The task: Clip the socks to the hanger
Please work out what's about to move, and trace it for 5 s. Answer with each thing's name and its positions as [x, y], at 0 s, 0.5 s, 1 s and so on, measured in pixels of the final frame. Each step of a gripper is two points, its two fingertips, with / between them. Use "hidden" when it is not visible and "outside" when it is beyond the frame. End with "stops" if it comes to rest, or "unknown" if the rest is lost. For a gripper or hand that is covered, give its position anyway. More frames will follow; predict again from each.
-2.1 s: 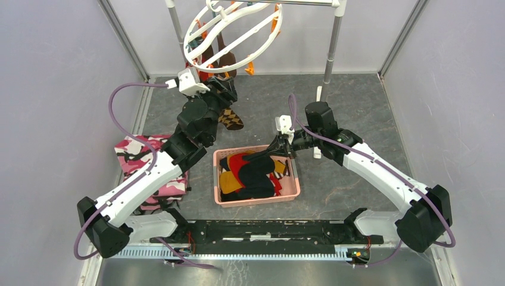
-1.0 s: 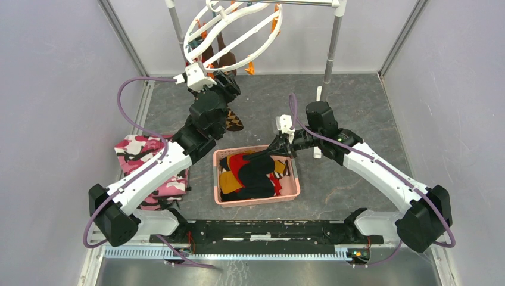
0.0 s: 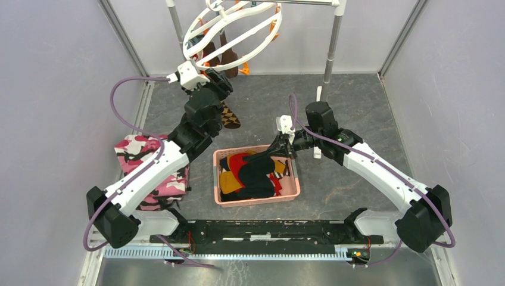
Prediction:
robot's left gripper: [208, 78]/[221, 71] [199, 79]/[214, 71] [198, 83]/[216, 75] [200, 84]/[220, 77] [201, 87]/[219, 79] [200, 90]/[217, 86] [200, 88]/[216, 81] [221, 91]/[241, 85] [207, 84]/[224, 77] [212, 83]/[229, 76] [208, 79]/[224, 72]

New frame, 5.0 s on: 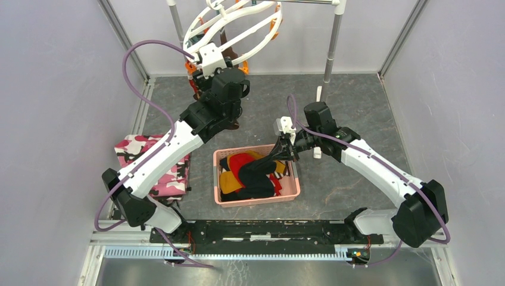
black sock: [257, 168] [257, 168] [257, 167] [253, 151] [248, 133] [245, 126] [244, 120] [240, 121] [243, 119] [252, 119] [256, 139]
robot's left gripper: [208, 78]/[224, 71] [212, 77]/[221, 73] [215, 76]/[221, 73] [212, 75]/[218, 72] [212, 76]/[218, 73] [214, 76]/[217, 75] [216, 76]/[216, 76] [217, 77]/[217, 77] [215, 77]/[215, 77] [216, 77]/[216, 77] [220, 77]/[220, 77]
robot's right gripper: [266, 159]/[266, 159] [266, 158]/[266, 158] [267, 159]/[267, 159] [256, 135]/[256, 135] [249, 117]/[249, 117] [247, 114]/[247, 114] [247, 107]/[247, 107] [238, 106]/[238, 106] [239, 108]/[239, 108] [259, 104]/[259, 104] [253, 121]/[253, 121]

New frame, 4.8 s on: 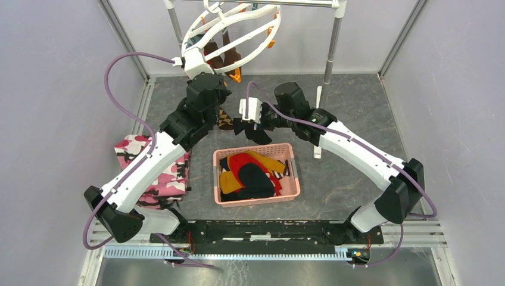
black sock: [253, 131] [260, 155] [260, 175] [262, 178] [263, 179] [262, 164] [261, 143] [249, 129] [244, 117] [242, 113] [241, 112]
robot's right gripper: [250, 117]/[250, 117] [258, 145]/[258, 145] [264, 175]/[264, 175] [267, 182]/[263, 173] [264, 181]/[261, 172] [259, 174]/[259, 174] [256, 136]/[256, 136] [246, 116]/[246, 116] [243, 104]/[243, 104] [241, 98]/[241, 98] [240, 95]/[240, 95]

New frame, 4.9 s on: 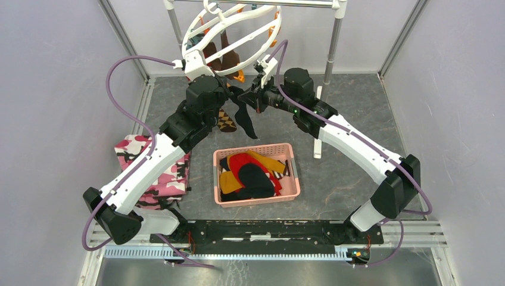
black sock: [241, 111] [241, 114] [241, 114] [243, 115] [248, 118] [244, 111] [243, 109] [242, 109] [242, 110] [238, 101] [237, 103]
robot's left gripper: [223, 79]/[223, 79] [224, 79]/[224, 79] [224, 79]/[224, 79] [224, 79]/[224, 79] [224, 79]/[224, 79] [224, 79]/[224, 79] [225, 79]/[225, 79] [225, 79]/[226, 78] [220, 82]/[232, 77] [214, 101]/[233, 97] [238, 145]/[251, 157]
robot's right gripper: [240, 95]/[240, 95] [239, 96]/[239, 96] [239, 94]/[239, 94] [245, 106]/[245, 106] [246, 102]/[246, 102] [241, 96]/[241, 96] [240, 92]/[240, 92] [239, 90]/[239, 90] [239, 92]/[239, 91] [240, 114]/[248, 102] [272, 150]/[273, 124]

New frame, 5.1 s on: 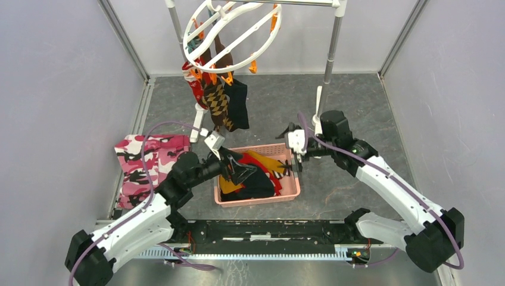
black sock: [237, 104] [234, 104] [231, 105] [230, 105] stops
black sock: [255, 182] [255, 182] [255, 182] [255, 181] [257, 178] [262, 170] [268, 161] [275, 164] [278, 167] stops
robot's left gripper: [244, 156]/[255, 167] [246, 164]/[261, 171] [240, 164]/[247, 167] [246, 170]/[247, 170] [249, 163]/[249, 163] [258, 150]/[258, 150] [260, 137]/[260, 137] [248, 149]/[258, 161] [256, 165]/[262, 183] [265, 173]/[268, 185] [270, 181]/[270, 181]
robot's right gripper: [278, 165]/[276, 139] [286, 170]/[283, 145] [285, 172]/[282, 148] [285, 173]/[282, 148] [286, 178]/[280, 152] [275, 181]/[270, 158] [268, 167]/[268, 167] [276, 166]/[276, 166] [280, 168]/[280, 168] stops

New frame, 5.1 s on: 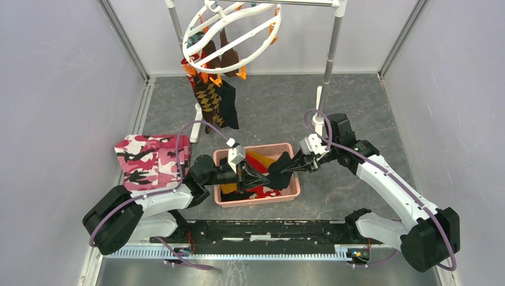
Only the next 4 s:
black sock: [279, 171] [271, 167] [264, 171] [264, 171] [264, 170] [263, 171] [263, 173] stops
robot's left gripper: [270, 181]/[270, 181] [267, 175]/[267, 175] [264, 166]/[264, 166] [266, 164]/[266, 164] [266, 163]/[266, 163] [266, 163]/[266, 161] [250, 161]/[256, 172] [252, 164]/[258, 187] [263, 164]/[267, 181]
robot's right gripper: [281, 170]/[281, 170] [287, 156]/[289, 137] [287, 174]/[282, 152] [280, 176]/[275, 156] [277, 173]/[273, 158] [275, 166]/[275, 166] [277, 167]/[277, 167] [277, 172]/[277, 172] [277, 173]/[277, 173]

